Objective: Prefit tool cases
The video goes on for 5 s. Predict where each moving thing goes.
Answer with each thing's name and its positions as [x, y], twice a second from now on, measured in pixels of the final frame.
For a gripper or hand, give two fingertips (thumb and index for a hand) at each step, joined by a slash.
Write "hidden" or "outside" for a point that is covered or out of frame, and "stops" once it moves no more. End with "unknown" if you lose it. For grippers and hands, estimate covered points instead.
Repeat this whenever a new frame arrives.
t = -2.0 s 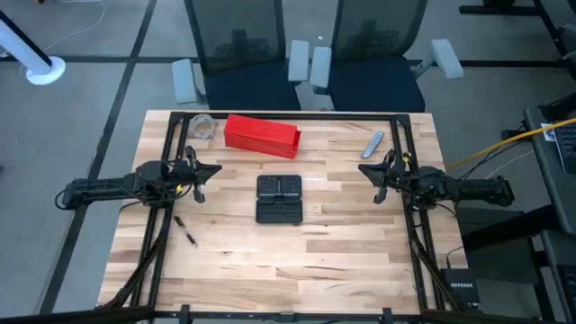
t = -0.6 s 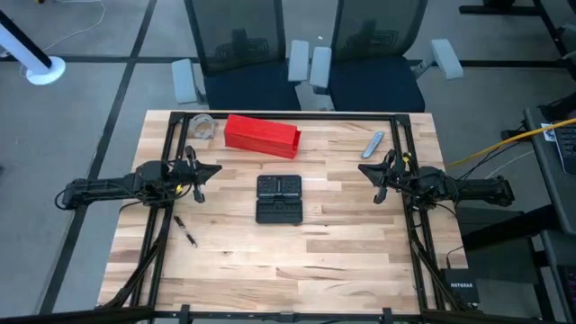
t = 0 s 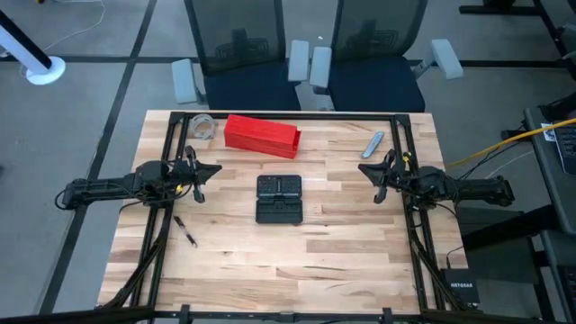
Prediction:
hand on the left: outside outside outside [43, 194]/[44, 205] [39, 118]/[40, 128] [36, 43]/[36, 51] outside outside outside outside outside
robot's left gripper: [221, 168]/[222, 168] [221, 168]/[222, 168] [221, 167]/[221, 168] [222, 171]/[222, 171] [248, 184]/[248, 184] [239, 182]/[239, 182] [255, 202]/[255, 202] [270, 213]/[270, 213] [271, 216]/[271, 216] [267, 206]/[267, 206] [268, 186]/[268, 186]
robot's right gripper: [359, 166]/[359, 165] [394, 136]/[393, 136] [351, 115]/[352, 114] [315, 138]/[315, 136] [316, 205]/[316, 205] [302, 179]/[302, 179] [294, 176]/[294, 176] [292, 171]/[292, 171] [294, 176]/[294, 176] [298, 193]/[298, 193] [301, 210]/[301, 210]

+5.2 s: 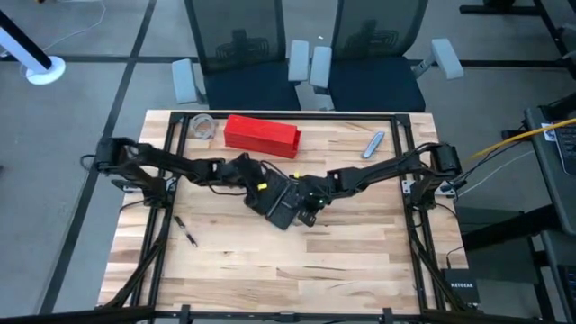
robot's left gripper: [266, 181]/[266, 181] [246, 193]/[246, 193] [249, 212]/[249, 212] [255, 200]/[255, 200] [257, 186]/[257, 186] [258, 202]/[258, 202] [258, 196]/[258, 196] [260, 189]/[260, 189] [252, 188]/[252, 188] stops
robot's right gripper: [301, 210]/[301, 210] [302, 167]/[302, 167] [303, 167]/[303, 167] [300, 188]/[300, 188] [299, 208]/[299, 208] [301, 199]/[301, 199] [307, 185]/[307, 185] [303, 202]/[303, 202] [303, 200]/[301, 191] [304, 203]/[304, 202] [305, 205]/[305, 200]

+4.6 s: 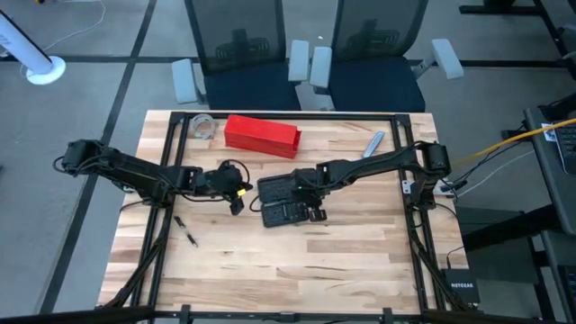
robot's left gripper: [252, 187]/[252, 187] [252, 187]/[252, 187] [252, 187]/[252, 187] [260, 185]/[260, 185] [274, 201]/[274, 201] [278, 206]/[278, 206] [278, 205]/[278, 205] [273, 190]/[273, 190] [255, 196]/[255, 196] [260, 207]/[260, 207] [260, 211]/[260, 211]
robot's right gripper: [304, 204]/[304, 201] [305, 205]/[304, 201] [304, 205]/[304, 202] [302, 203]/[302, 203] [302, 203]/[302, 203] [304, 198]/[304, 198] [331, 191]/[331, 191] [323, 196]/[325, 189] [305, 212]/[304, 205] [300, 206]/[300, 201] [303, 200]/[303, 194]

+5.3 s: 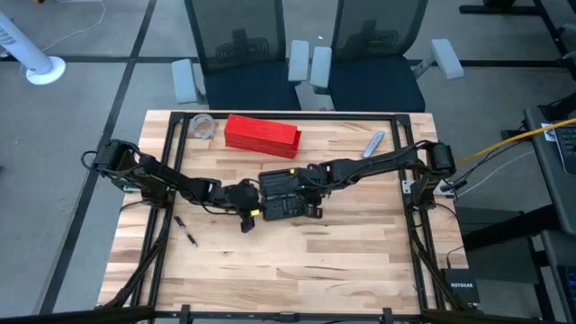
robot's right gripper: [305, 200]/[305, 194] [302, 201]/[303, 196] [304, 202]/[304, 202] [303, 204]/[303, 203] [300, 202]/[300, 202] [296, 201]/[296, 201] [310, 193]/[310, 193] [332, 190]/[332, 190] [330, 188]/[330, 188] [330, 188]/[331, 186] [322, 188]/[324, 184]

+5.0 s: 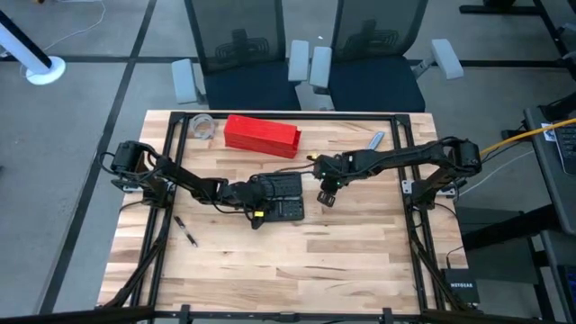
robot's left gripper: [275, 206]/[275, 206] [275, 206]/[275, 206] [279, 205]/[279, 205] [286, 202]/[286, 202] [280, 208]/[280, 208] stops
robot's right gripper: [322, 188]/[324, 184] [305, 214]/[305, 209] [302, 208]/[303, 204] [302, 209]/[303, 205] [306, 212]/[307, 207] [306, 214]/[307, 209] [306, 214]/[307, 212] [302, 212]/[302, 212] [324, 192]/[324, 191] [336, 187]/[336, 187] [338, 185]/[339, 185]

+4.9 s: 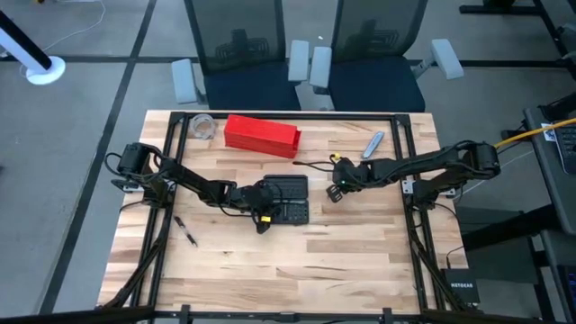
robot's right gripper: [338, 184]/[338, 184] [339, 185]/[340, 184] [338, 185]/[340, 185] [338, 187]/[340, 186] [337, 191]/[344, 185] [313, 207]/[315, 199] [303, 223]/[303, 216] [305, 221]/[305, 214] [305, 219]/[305, 218] [313, 202]/[313, 202] [351, 189]/[351, 189]

